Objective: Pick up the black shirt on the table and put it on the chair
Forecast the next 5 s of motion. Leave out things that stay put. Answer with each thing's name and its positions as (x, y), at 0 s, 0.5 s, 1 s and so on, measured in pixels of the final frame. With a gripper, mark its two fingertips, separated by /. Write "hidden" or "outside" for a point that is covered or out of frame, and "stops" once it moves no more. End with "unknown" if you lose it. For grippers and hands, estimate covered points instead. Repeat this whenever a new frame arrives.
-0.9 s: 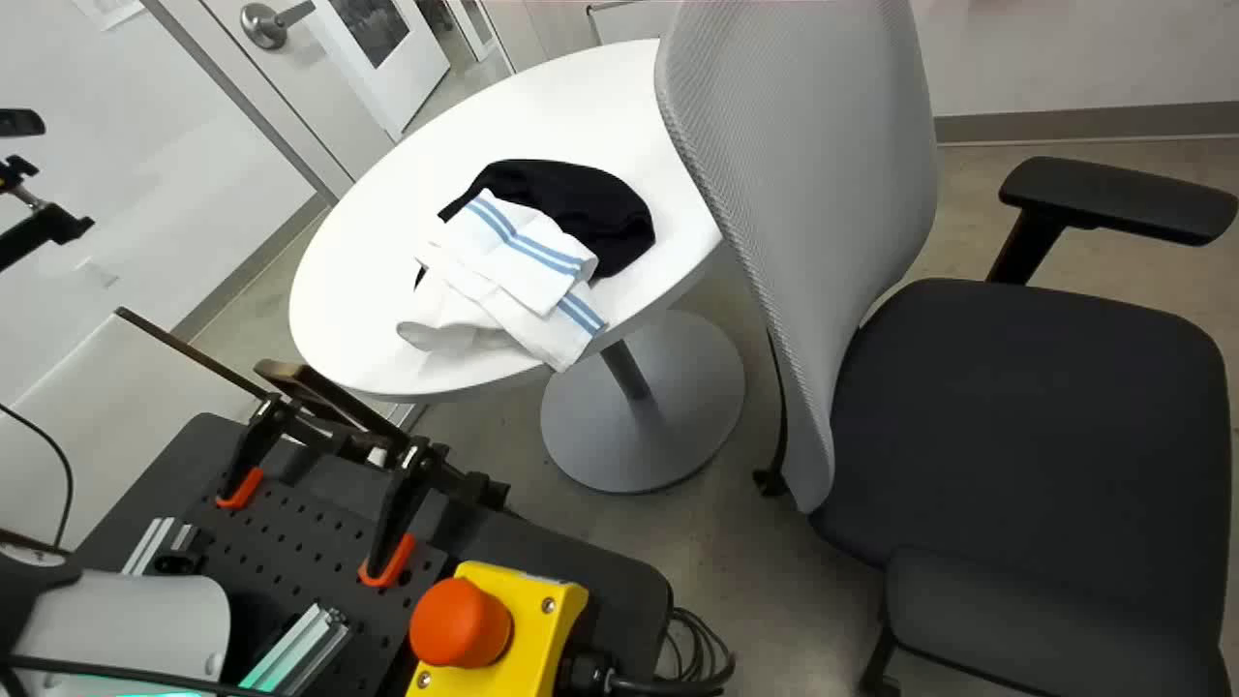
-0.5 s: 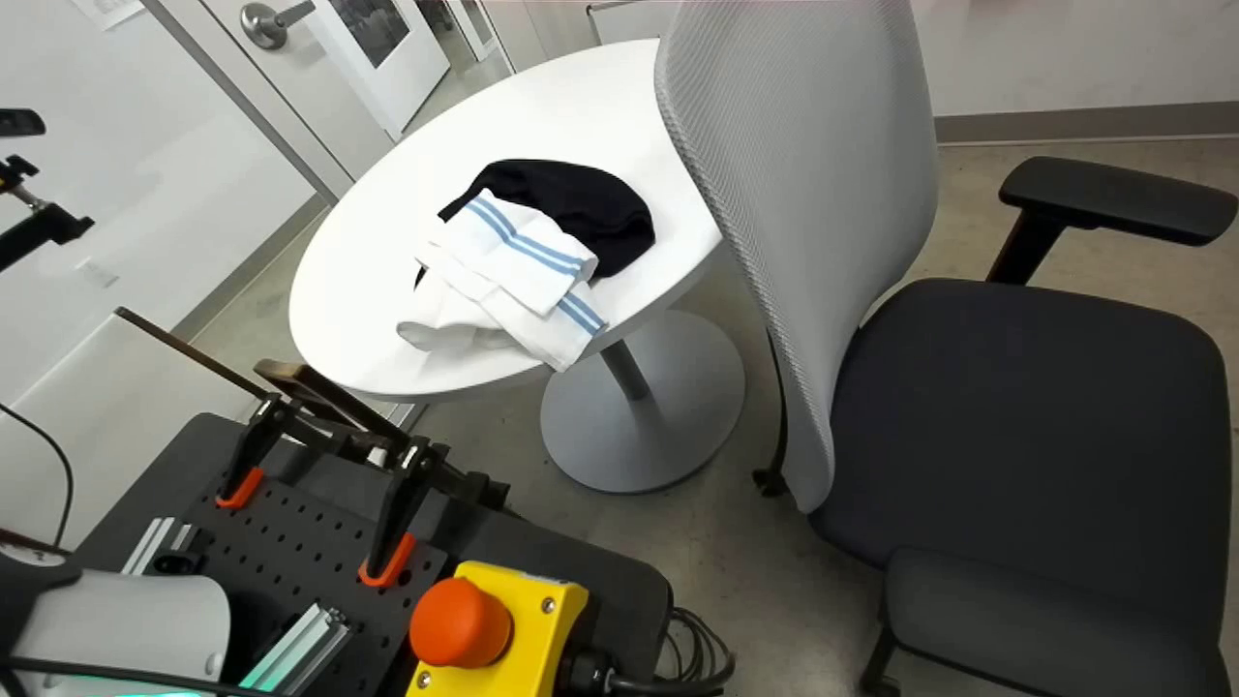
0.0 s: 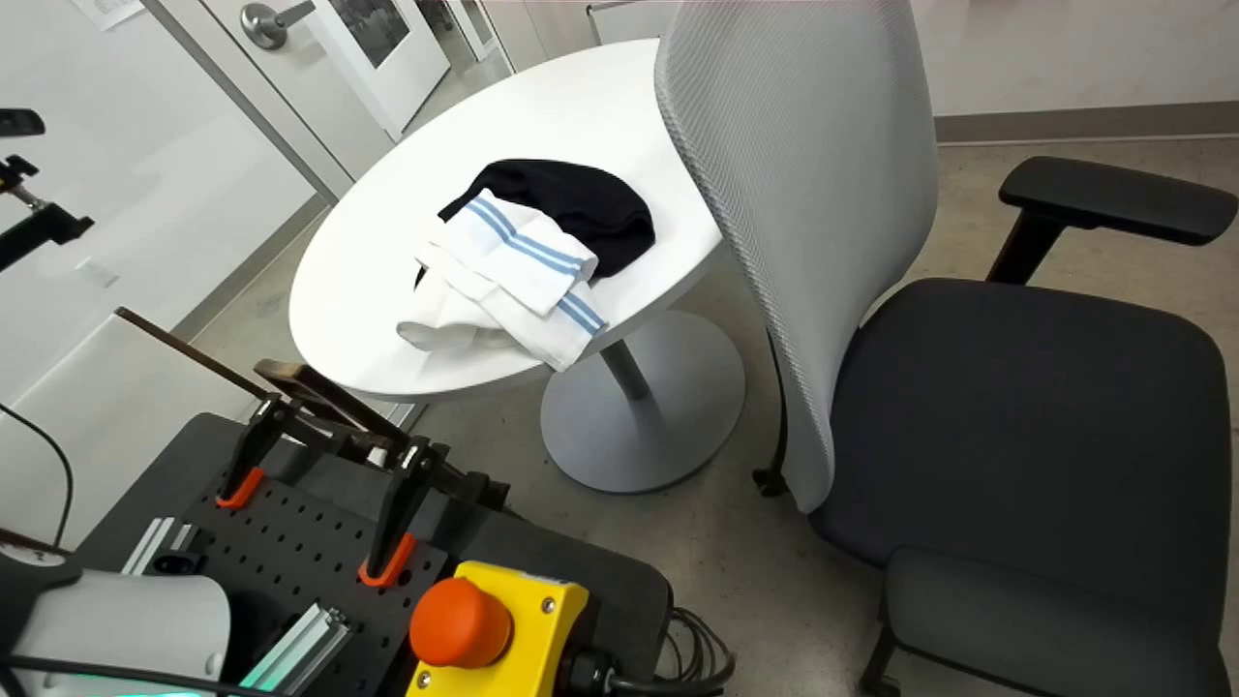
black shirt: (548, 223) (548, 223) (548, 223) (548, 223) (548, 223) (548, 223) (548, 223) (548, 223) (547, 218) (544, 205) (541, 193)
gripper: outside outside (578, 122)/(538, 78) (599, 192)/(582, 143) (596, 194)/(588, 147) (596, 226)/(590, 182) (582, 234)/(577, 192) (583, 232)/(580, 200) (586, 224)/(585, 216) (588, 212)/(588, 212) (589, 131)/(589, 131)

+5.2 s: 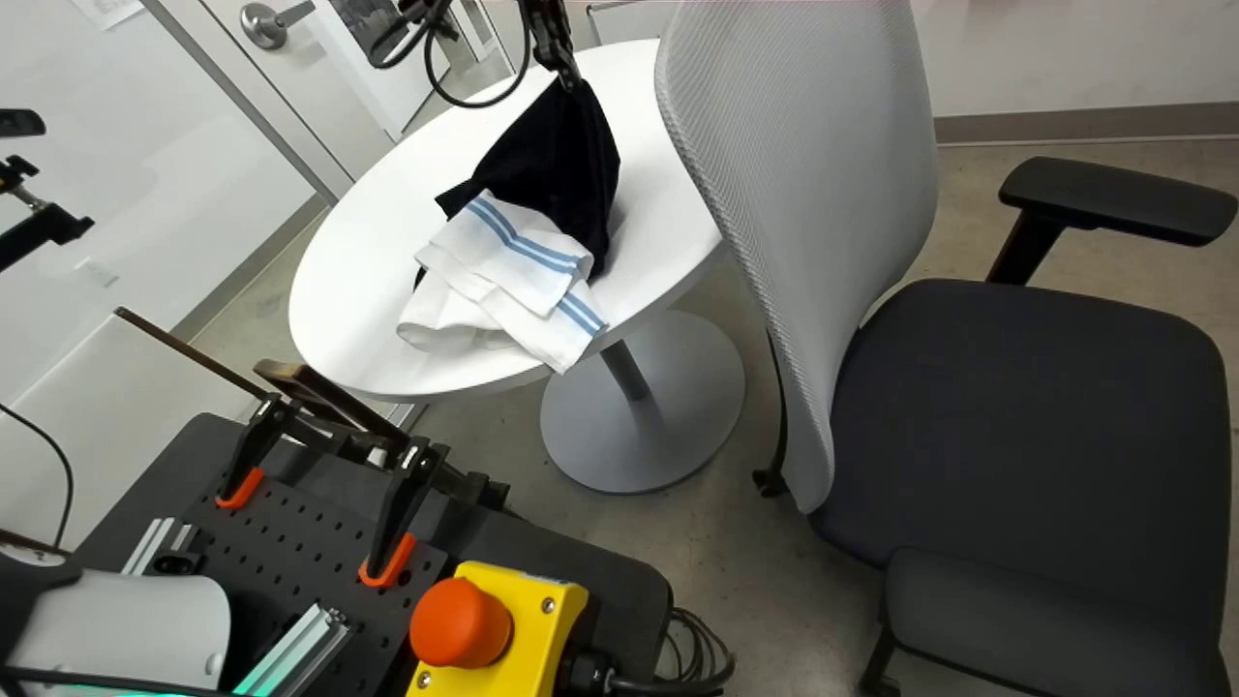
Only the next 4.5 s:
black shirt: (540, 188) (542, 128) (519, 107) (545, 100) (590, 93) (643, 68) (687, 43) (703, 61) (746, 76) (813, 97)
white towel with blue stripes: (503, 283) (503, 283) (505, 282) (518, 276) (542, 269) stops
gripper: (576, 88)/(576, 87) outside outside outside outside outside outside outside outside outside

